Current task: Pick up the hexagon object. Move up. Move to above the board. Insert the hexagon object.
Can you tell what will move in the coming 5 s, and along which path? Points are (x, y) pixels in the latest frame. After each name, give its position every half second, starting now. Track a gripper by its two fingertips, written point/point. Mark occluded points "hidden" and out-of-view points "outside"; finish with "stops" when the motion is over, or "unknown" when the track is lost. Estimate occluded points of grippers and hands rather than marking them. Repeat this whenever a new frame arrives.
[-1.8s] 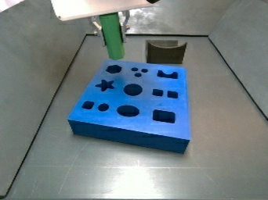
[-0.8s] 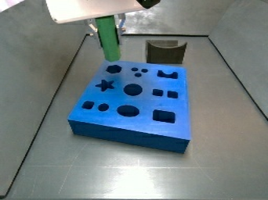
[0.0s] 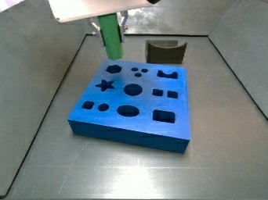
green hexagonal peg: (111, 36) (112, 36) (112, 36) (112, 36) (114, 35) (117, 32) (119, 30) (122, 27) (123, 27) (120, 30) (116, 35)
gripper: (121, 43)/(107, 46) (123, 42)/(108, 46) (123, 43)/(108, 46) (121, 44)/(106, 48) (125, 42)/(110, 46) (126, 40)/(112, 43) (129, 37)/(115, 41) (131, 33)/(118, 37) (132, 33)/(118, 37) (130, 38)/(116, 39) (127, 44)/(112, 45)

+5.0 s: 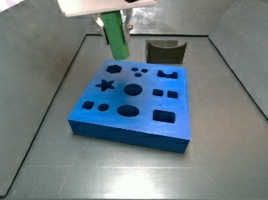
green hexagonal peg: (116, 35) (112, 37) (108, 39) (107, 39) (108, 38) (110, 37) (110, 37) (109, 38) (107, 39) (108, 38) (110, 37)
gripper: (127, 44)/(112, 45) (123, 45)/(107, 48) (114, 47)/(99, 46) (117, 47)/(102, 48) (119, 46)/(104, 47) (121, 44)/(106, 45) (120, 44)/(105, 45) (121, 44)/(106, 45) (119, 47)/(103, 48) (119, 45)/(103, 47) (120, 45)/(105, 46)

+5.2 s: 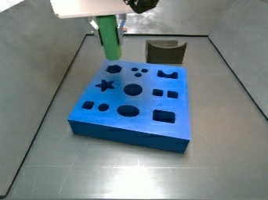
green hexagonal peg: (110, 37) (107, 40) (107, 40) (106, 41) (107, 41) (108, 41) (111, 40) (114, 38) (119, 38) (121, 41) (117, 44)
gripper: (120, 45)/(105, 46) (116, 47)/(101, 47) (117, 47)/(102, 48) (115, 48)/(101, 48) (117, 48)/(102, 48) (119, 48)/(104, 49) (119, 49)/(104, 49) (122, 47)/(107, 47) (129, 46)/(115, 48) (129, 50)/(115, 51) (125, 53)/(110, 53)

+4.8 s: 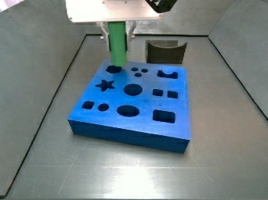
green hexagonal peg: (118, 43) (114, 46) (113, 47) (113, 46) (115, 46) (114, 47) (113, 49) (111, 51) (111, 51) (112, 51) (114, 49)
gripper: (127, 51)/(112, 52) (123, 53)/(109, 54) (121, 54)/(106, 55) (122, 53)/(108, 54) (124, 53)/(109, 54) (122, 55)/(108, 56) (121, 57)/(106, 58) (119, 58)/(105, 59) (119, 57)/(105, 59) (120, 57)/(106, 58) (124, 56)/(109, 57)

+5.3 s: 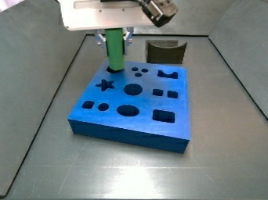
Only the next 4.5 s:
green hexagonal peg: (115, 49) (111, 51) (114, 53) (114, 57) (113, 59) (114, 60) (115, 61) (116, 61) (117, 61) (119, 61)
gripper: (124, 55)/(109, 57) (121, 59)/(106, 59) (121, 61)/(107, 61) (123, 65)/(109, 65) (121, 67)/(107, 67) (121, 68)/(108, 68) (122, 68)/(109, 68) (123, 67)/(110, 68) (125, 67)/(111, 68) (126, 67)/(112, 68)

